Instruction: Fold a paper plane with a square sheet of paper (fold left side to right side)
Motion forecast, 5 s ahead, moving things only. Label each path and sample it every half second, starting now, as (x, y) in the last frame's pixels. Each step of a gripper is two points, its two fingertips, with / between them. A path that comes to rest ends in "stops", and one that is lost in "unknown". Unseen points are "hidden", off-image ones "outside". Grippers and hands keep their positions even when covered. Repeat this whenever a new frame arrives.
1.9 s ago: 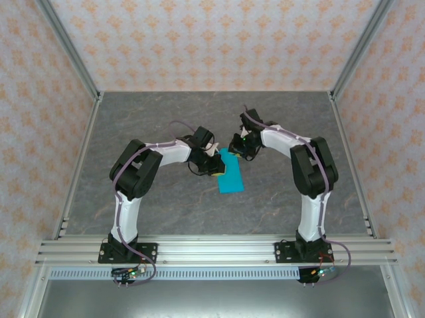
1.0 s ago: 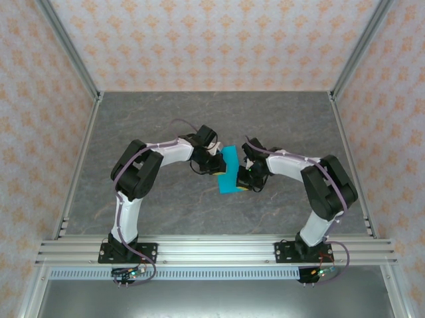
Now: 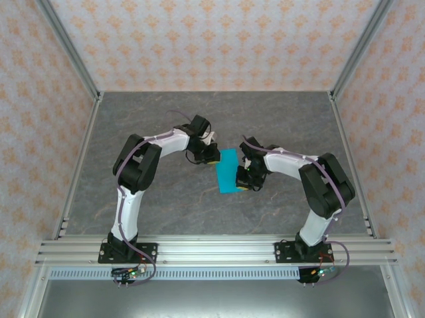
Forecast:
robot's left gripper: (217, 162)/(219, 161) (214, 147)/(215, 147) (209, 147)/(210, 147) (223, 163)/(224, 163) (221, 163)/(222, 163) (221, 159)/(222, 159) (213, 144)/(214, 143) (201, 143)/(204, 142) (197, 155)/(203, 154) stops
robot's right gripper: (240, 188)/(241, 188) (240, 188)/(241, 188) (240, 188)/(241, 188) (240, 188)/(241, 188) (240, 188)/(241, 188) (240, 188)/(241, 188) (240, 188)/(241, 188) (235, 173)/(246, 177) (235, 168)/(246, 173) (235, 173)/(245, 178) (234, 174)/(243, 179)

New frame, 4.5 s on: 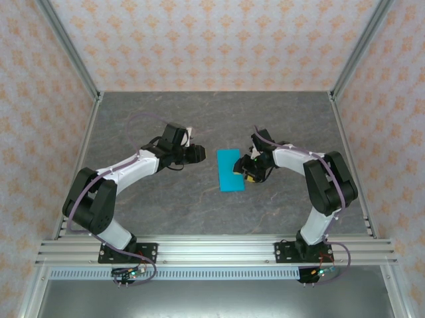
robot's left gripper: (198, 156)/(204, 155) (198, 155)/(205, 154) (200, 157)/(208, 157) (209, 166)/(219, 170) (228, 185)/(240, 195) (232, 177)/(245, 188) (234, 177)/(242, 183) (236, 180)/(239, 182) (234, 181)/(234, 181) (231, 176)/(231, 176) (225, 172)/(225, 172)
robot's right gripper: (235, 173)/(245, 178) (234, 174)/(243, 179) (226, 167)/(234, 172) (227, 159)/(235, 164) (229, 161)/(234, 164) (229, 160)/(234, 164) (230, 162)/(235, 166) (231, 163)/(236, 166) (234, 148)/(242, 155) (244, 162)/(252, 168) (239, 185)/(240, 186)

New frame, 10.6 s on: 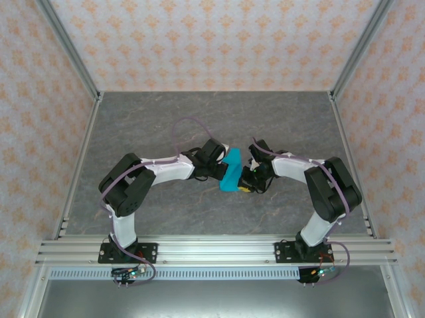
robot's left gripper: (222, 170)/(222, 170) (222, 172)/(222, 172) (222, 172)/(222, 172) (223, 172)/(223, 172) (223, 172)/(223, 172) (223, 172)/(223, 172) (222, 172)/(223, 172) (222, 161)/(226, 162) (228, 182)/(230, 183) (228, 184)/(230, 185) (227, 186)/(229, 187)
robot's right gripper: (240, 188)/(241, 189) (240, 188)/(241, 189) (239, 186)/(241, 187) (233, 166)/(234, 167) (229, 168)/(230, 169) (231, 171)/(233, 172) stops

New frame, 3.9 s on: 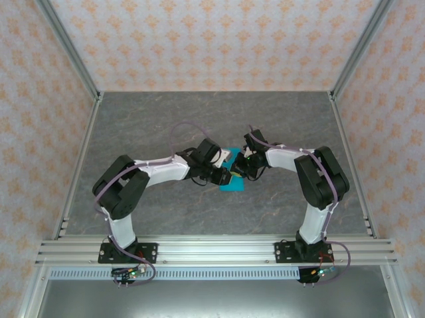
robot's left gripper: (227, 179)/(230, 180) (228, 184)/(230, 185) (227, 185)/(229, 186) (226, 187)/(228, 188) (225, 188)/(226, 188) (221, 192)/(221, 192) (222, 185)/(222, 185) stops
robot's right gripper: (232, 172)/(233, 173) (232, 172)/(233, 173) (232, 173)/(233, 173) (232, 173)/(233, 173) (232, 173)/(234, 174) (232, 173)/(234, 174) (232, 173)/(234, 174) (232, 173)/(234, 174) (229, 178)/(231, 178) (226, 179)/(227, 180) (225, 179)/(226, 180)

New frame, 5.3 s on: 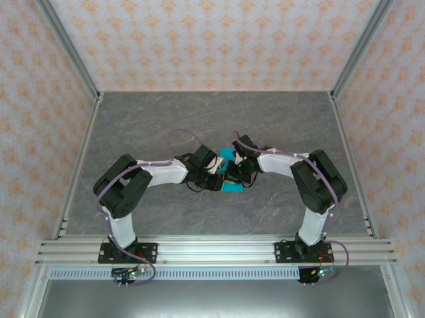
robot's left gripper: (221, 187)/(221, 187) (221, 187)/(221, 187) (221, 186)/(221, 186) (221, 186)/(221, 186) (221, 186)/(221, 186) (221, 186)/(221, 186) (229, 179)/(229, 179) (229, 182)/(229, 182) (228, 184)/(228, 184) (219, 190)/(219, 190) (212, 175)/(215, 175)
robot's right gripper: (226, 180)/(228, 181) (228, 180)/(230, 180) (236, 176)/(238, 176) (244, 172)/(245, 172) (240, 163)/(241, 164) (233, 174)/(234, 174) (234, 174)/(235, 175) (234, 174)/(235, 175) (234, 174)/(235, 175) (234, 174)/(235, 175) (236, 162)/(246, 166)

